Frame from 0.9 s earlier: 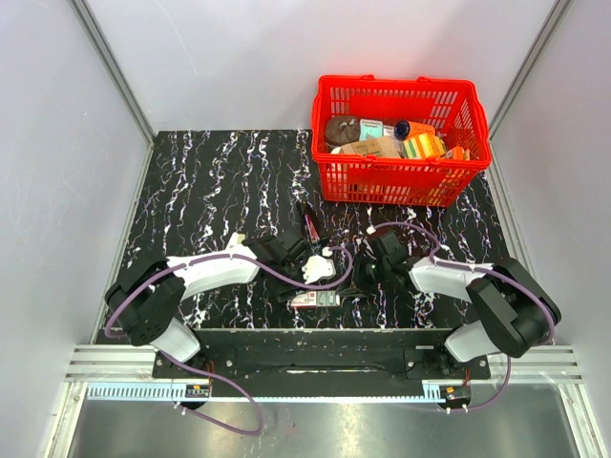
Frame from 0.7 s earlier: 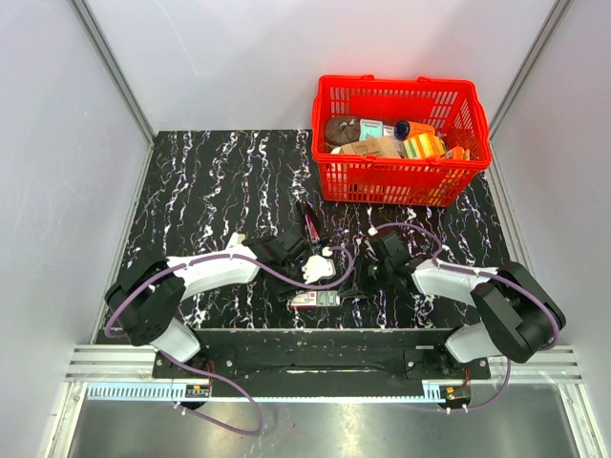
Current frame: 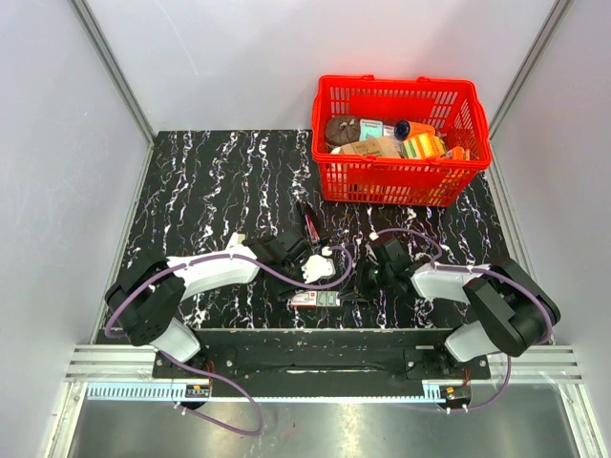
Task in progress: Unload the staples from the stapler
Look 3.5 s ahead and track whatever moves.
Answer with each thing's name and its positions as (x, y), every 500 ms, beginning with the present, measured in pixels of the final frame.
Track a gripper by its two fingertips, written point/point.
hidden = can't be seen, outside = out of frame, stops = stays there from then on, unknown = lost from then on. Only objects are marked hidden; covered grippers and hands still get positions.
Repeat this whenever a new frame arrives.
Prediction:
left gripper: (282, 301)/(289, 295) (282, 301)/(289, 295) (282, 301)/(289, 295) (282, 300)/(289, 294) (282, 299)/(289, 294) (281, 297)/(288, 291) (278, 291)/(283, 284) (262, 260)/(254, 252)
right gripper: (340, 300)/(339, 295) (337, 300)/(336, 295) (333, 299)/(332, 294) (328, 298)/(328, 294) (323, 297)/(323, 293) (321, 297)/(320, 292) (325, 298)/(322, 291) (327, 274)/(325, 269)

